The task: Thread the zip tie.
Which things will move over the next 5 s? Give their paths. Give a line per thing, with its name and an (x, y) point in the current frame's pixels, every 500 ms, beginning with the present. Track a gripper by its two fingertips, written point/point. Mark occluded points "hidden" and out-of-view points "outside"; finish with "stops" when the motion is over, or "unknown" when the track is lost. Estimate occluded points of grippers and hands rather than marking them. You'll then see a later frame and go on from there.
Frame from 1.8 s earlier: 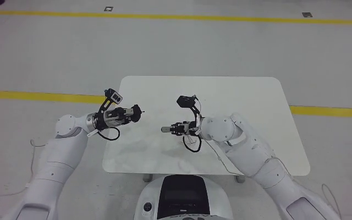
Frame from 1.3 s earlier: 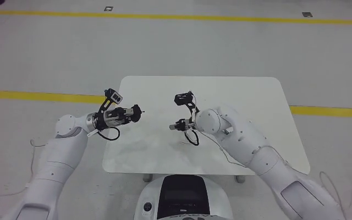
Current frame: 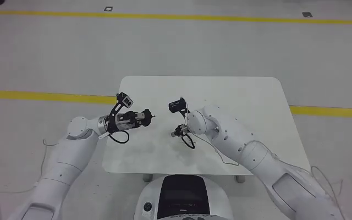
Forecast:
robot's right gripper: (170, 136)/(196, 125) (168, 139)/(193, 127) (168, 137)/(193, 125) (173, 135)/(195, 125) (185, 133)/(186, 133) (184, 135)/(185, 135) (184, 135)/(186, 135) (185, 136)/(186, 136) (186, 133)/(186, 133) (184, 137)/(190, 135) (186, 136)/(187, 136)

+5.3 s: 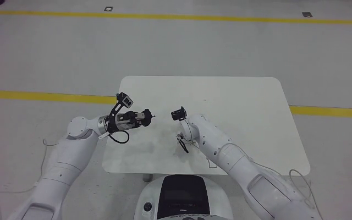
long black zip tie: (190, 140) (190, 140) (190, 138) (188, 134) (186, 129) (187, 122) (191, 117) (191, 111) (185, 106) (186, 102) (185, 95)
robot's right gripper: (186, 137)/(187, 136) (185, 138)/(188, 137) (187, 138)/(187, 138) (187, 132)/(187, 132) (185, 130)/(186, 130) (187, 124)/(187, 124) (188, 121)/(188, 121) (193, 112)/(193, 112) (183, 105)/(183, 105) (183, 105)/(183, 105) (185, 94)/(185, 94)

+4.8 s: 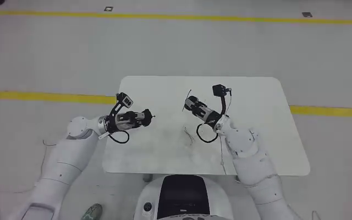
long black zip tie: (186, 100) (183, 88) (180, 88) (177, 97) (176, 98) (176, 99) (175, 99) (173, 100) stops
black zip tie with locking head: (153, 117) (153, 117) (159, 118) (167, 115) (168, 113) (171, 111) stops
robot's left gripper: (152, 115)/(152, 115) (152, 115)/(152, 115) (158, 117)/(158, 117) (166, 113)/(166, 113) (167, 113)/(167, 113) (169, 110)/(169, 110) stops
robot's right gripper: (185, 100)/(185, 100) (181, 89)/(182, 89) (178, 89)/(179, 89) (175, 100)/(175, 99) (175, 100)/(175, 100) (175, 100)/(175, 100) (172, 101)/(173, 101) stops

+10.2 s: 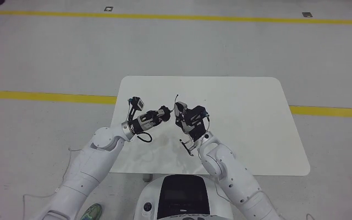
long black zip tie: (175, 104) (173, 107) (172, 107) (174, 107) (173, 104) (164, 94) (155, 90) (154, 91) (155, 95) stops
black zip tie with locking head: (171, 111) (171, 111) (171, 111) (171, 111) (170, 109) (163, 102) (156, 99) (155, 100) (157, 103) stops
robot's left gripper: (169, 110)/(169, 110) (169, 110)/(169, 110) (169, 110)/(169, 110) (169, 110)/(169, 110) (169, 110)/(169, 110) (159, 100)/(159, 100) (155, 99)/(155, 98) (152, 99)/(152, 99) (157, 104)/(157, 104) stops
robot's right gripper: (174, 104)/(174, 104) (171, 107)/(172, 107) (170, 108)/(171, 108) (171, 108)/(179, 104) (164, 123)/(191, 100) (169, 120)/(196, 95) (167, 124)/(193, 98) (164, 127)/(189, 101) (157, 125)/(184, 98) (156, 123)/(184, 97) (154, 122)/(182, 96)

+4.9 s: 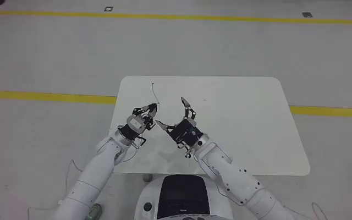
long black zip tie: (156, 96) (156, 96) (155, 96) (153, 97) (151, 99) (152, 98) (155, 98) (157, 101) (159, 102) (161, 103) (162, 103)
robot's right gripper: (155, 123)/(183, 97) (154, 119)/(179, 96) (157, 114)/(170, 101) (157, 109)/(165, 101) (160, 104)/(162, 103) (162, 104)/(162, 104) (164, 105)/(164, 105) (166, 105)/(166, 105) (168, 105)/(168, 105) (170, 105)/(170, 105) (171, 106)/(171, 105)

